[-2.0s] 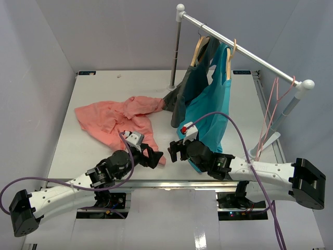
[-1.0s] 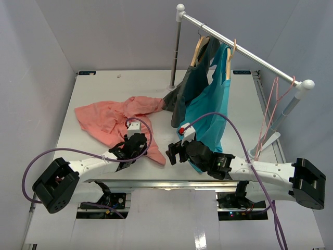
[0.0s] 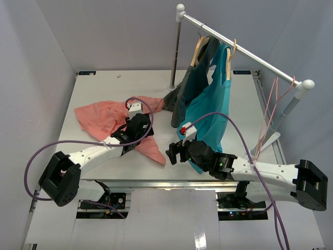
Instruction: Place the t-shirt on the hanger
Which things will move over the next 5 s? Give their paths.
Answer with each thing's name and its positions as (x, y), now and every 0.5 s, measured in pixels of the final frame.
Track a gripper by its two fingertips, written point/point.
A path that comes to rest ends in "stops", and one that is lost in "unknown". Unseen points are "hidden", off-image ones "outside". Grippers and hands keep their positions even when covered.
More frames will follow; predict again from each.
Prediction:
pink t-shirt: (122, 123) (128, 126) (134, 129) (135, 130) stops
robot's left gripper: (139, 128)/(150, 127) (149, 133)/(149, 133) (155, 134)/(166, 134) (126, 128)/(137, 124) (116, 131)/(126, 126) (116, 131)/(125, 126) (116, 132)/(126, 126) (133, 134)/(143, 131) (143, 134)/(152, 132) (142, 137)/(150, 135) (143, 141)/(151, 139)
robot's right gripper: (166, 151)/(180, 143) (166, 150)/(180, 142) (167, 151)/(181, 142) (151, 142)/(163, 132) (154, 140)/(160, 130) (152, 129)/(158, 121) (154, 122)/(154, 122) (155, 113)/(155, 113) stops

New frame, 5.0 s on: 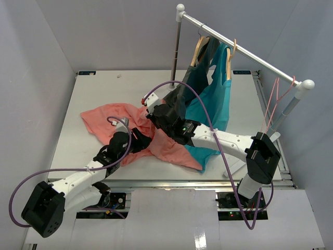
pink t-shirt: (137, 131) (136, 128) (134, 121) (137, 124) (141, 133) (143, 134) stops
robot's left gripper: (143, 141)/(151, 139) (147, 143)/(147, 143) (128, 83)/(128, 83) (124, 113)/(124, 113) (127, 130)/(127, 130) (130, 138)/(130, 138) (135, 141)/(135, 141) (137, 140)/(137, 140) stops
robot's right gripper: (155, 113)/(155, 113) (157, 116)/(157, 116) (170, 85)/(170, 85) (168, 109)/(168, 109) (161, 128)/(166, 125) (156, 106)/(169, 99) (194, 94)/(213, 90) (215, 95)/(235, 94) (235, 104)/(255, 106) (252, 106)/(272, 112) (255, 112)/(274, 117)

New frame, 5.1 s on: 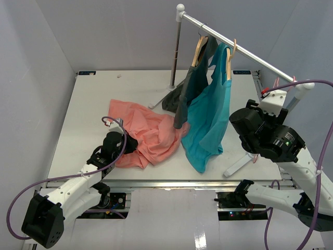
pink wire hanger: (271, 114) (267, 113) (264, 110) (259, 107) (256, 104) (255, 99) (257, 96) (253, 99) (256, 102) (260, 96) (259, 101)
robot's right gripper: (255, 112)/(273, 117) (258, 113)/(269, 116) (260, 114)/(266, 116) (260, 107)/(263, 107) (261, 105)/(261, 105) (260, 96)/(260, 96) (262, 95)/(262, 95) (257, 100)/(257, 100) (259, 100)/(259, 100) (265, 94)/(265, 94) (266, 99)/(266, 99)

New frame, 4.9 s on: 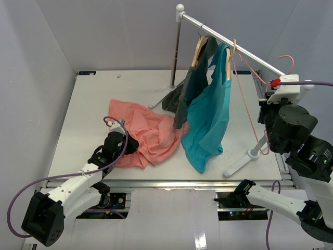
pink wire hanger: (258, 99) (261, 105) (262, 108) (233, 110) (198, 123) (185, 135) (178, 138) (169, 137) (158, 130) (151, 124) (160, 131)
robot's left gripper: (139, 142)/(139, 142) (139, 142)/(139, 142) (139, 142)/(139, 142) (140, 138)/(140, 138) (139, 115)/(139, 115) (139, 116)/(139, 116) (139, 115)/(139, 115) (141, 115)/(141, 115) (147, 110)/(147, 110) (147, 116)/(147, 116) (147, 117)/(152, 118)
robot's right gripper: (265, 98)/(265, 98) (273, 109)/(273, 109) (276, 112)/(276, 112) (249, 111)/(249, 111) (201, 116)/(201, 116) (192, 132)/(192, 132) (186, 136)/(186, 136) (179, 135)/(179, 135) (163, 127)/(163, 127) (157, 119)/(157, 119) (160, 124)/(160, 124)

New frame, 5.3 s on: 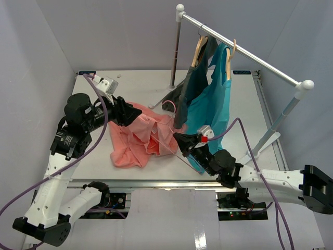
pink wire hanger: (166, 136) (169, 139) (169, 139) (170, 139) (172, 138) (181, 136) (184, 136) (182, 137) (180, 137) (180, 137) (178, 135)
robot's left gripper: (134, 105)/(142, 110) (143, 108)/(147, 116) (149, 113)/(149, 123) (146, 117)/(147, 126) (151, 127)/(151, 127) (159, 129)/(159, 130) (160, 133)/(160, 133) (157, 134)/(157, 134) (154, 132)/(154, 132) stops
robot's right gripper: (174, 133)/(174, 133) (177, 137)/(177, 137) (180, 138)/(180, 138) (180, 138)/(180, 138) (181, 136)/(181, 136) (182, 132)/(182, 132) (173, 132)/(173, 132) (168, 146)/(173, 137) (184, 132)/(193, 122) (179, 131)/(180, 130) (176, 129)/(176, 129)

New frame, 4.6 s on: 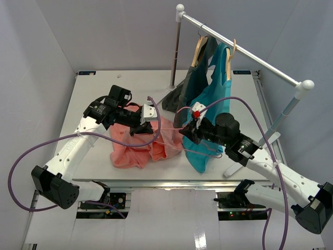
pink wire hanger: (180, 137) (177, 136) (175, 137) (171, 137) (169, 134) (172, 128) (163, 119) (146, 116) stops
robot's left gripper: (154, 132)/(154, 132) (153, 132)/(153, 132) (158, 133)/(158, 133) (165, 133)/(165, 133) (167, 134)/(167, 134) (163, 131)/(163, 131) (149, 128)/(149, 128) (137, 124)/(137, 124) (135, 124)/(135, 124) stops
robot's right gripper: (179, 130)/(179, 130) (176, 129)/(176, 129) (171, 130)/(171, 130) (164, 131)/(164, 131) (165, 131)/(169, 126) (167, 125)/(174, 114) (168, 124)/(176, 114) (157, 132)/(164, 124) (147, 136)/(154, 130) (145, 143)/(152, 137) (145, 145)/(150, 142)

